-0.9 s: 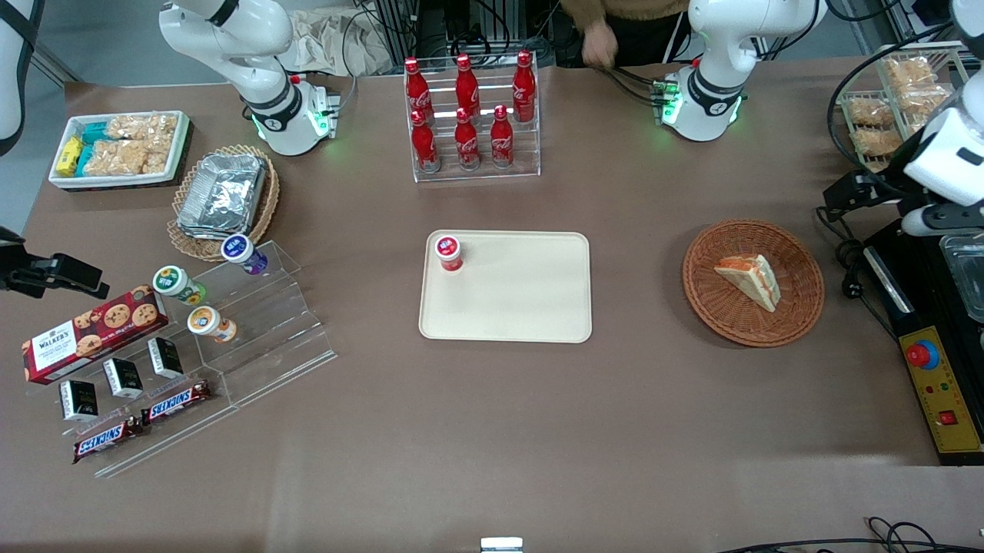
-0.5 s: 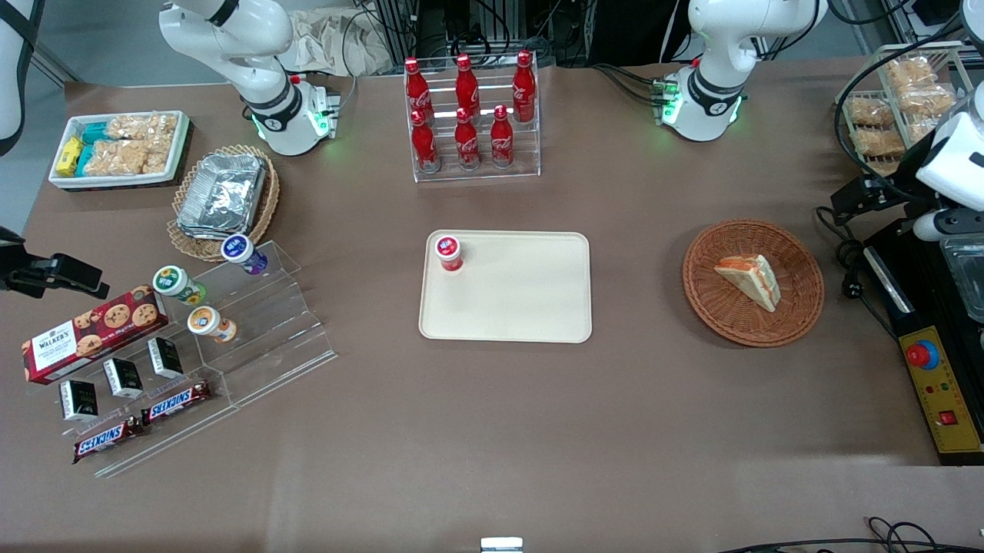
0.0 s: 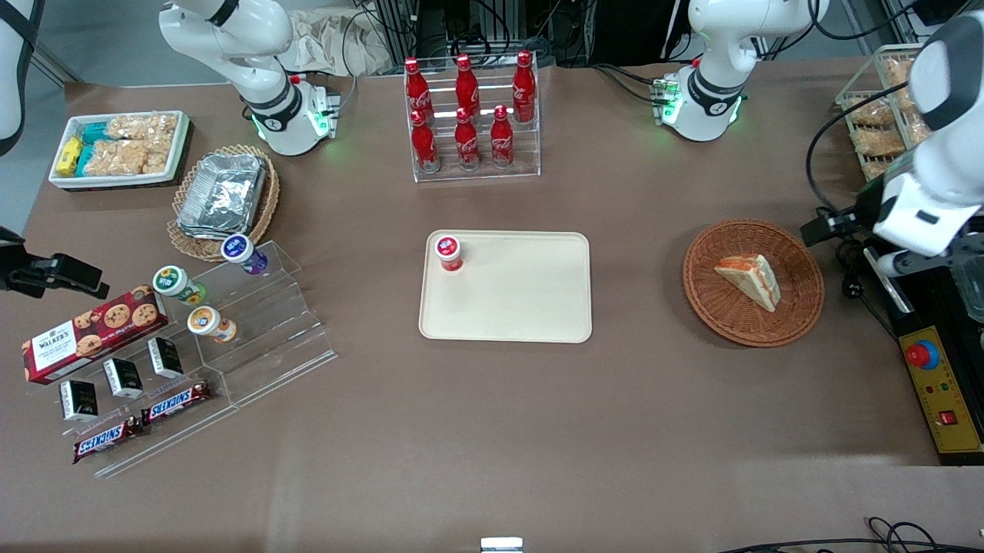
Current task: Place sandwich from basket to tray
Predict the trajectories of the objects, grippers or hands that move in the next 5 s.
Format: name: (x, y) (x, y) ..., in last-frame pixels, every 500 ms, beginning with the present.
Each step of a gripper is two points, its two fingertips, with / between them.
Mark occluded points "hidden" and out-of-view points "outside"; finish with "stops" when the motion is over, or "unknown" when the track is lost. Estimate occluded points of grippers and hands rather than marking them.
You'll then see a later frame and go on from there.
wrapped triangular sandwich: (750, 280) (750, 280) (750, 280) (750, 280) (768, 264) (793, 242) (809, 221) (677, 242) (603, 275) (567, 290) (561, 292)
gripper: (808, 241)/(862, 227) (770, 265)/(806, 238) (751, 277)/(777, 249) (738, 286)/(760, 261) (751, 282)/(760, 271) (782, 253)/(791, 247) (802, 213)/(816, 209) (670, 214)/(684, 213) (587, 253)/(599, 253) (558, 271)/(568, 272) (548, 283)/(565, 283)

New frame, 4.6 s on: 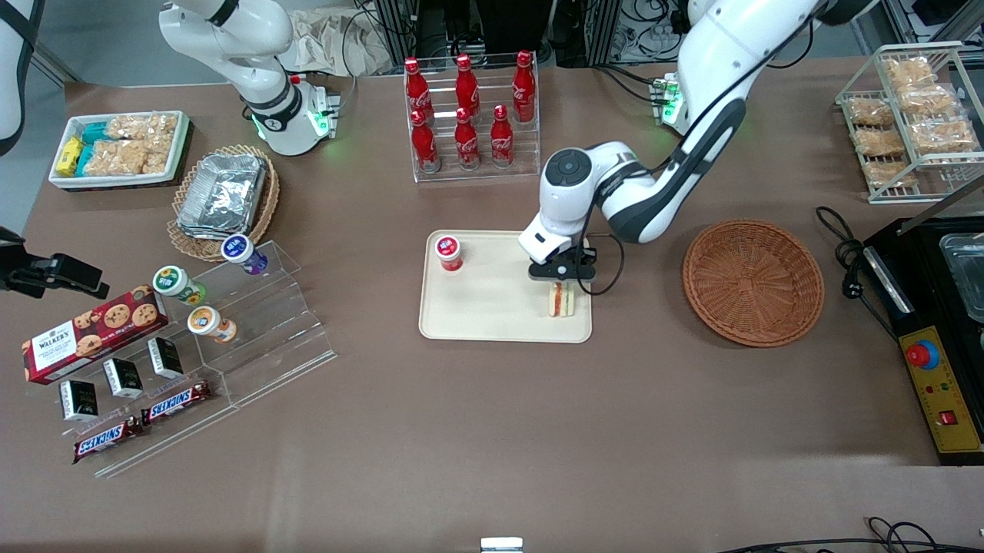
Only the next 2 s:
gripper: (556, 274)/(566, 275) (545, 284)/(568, 284) (546, 298)/(588, 287) (630, 268)/(680, 243) (806, 202)/(870, 188)

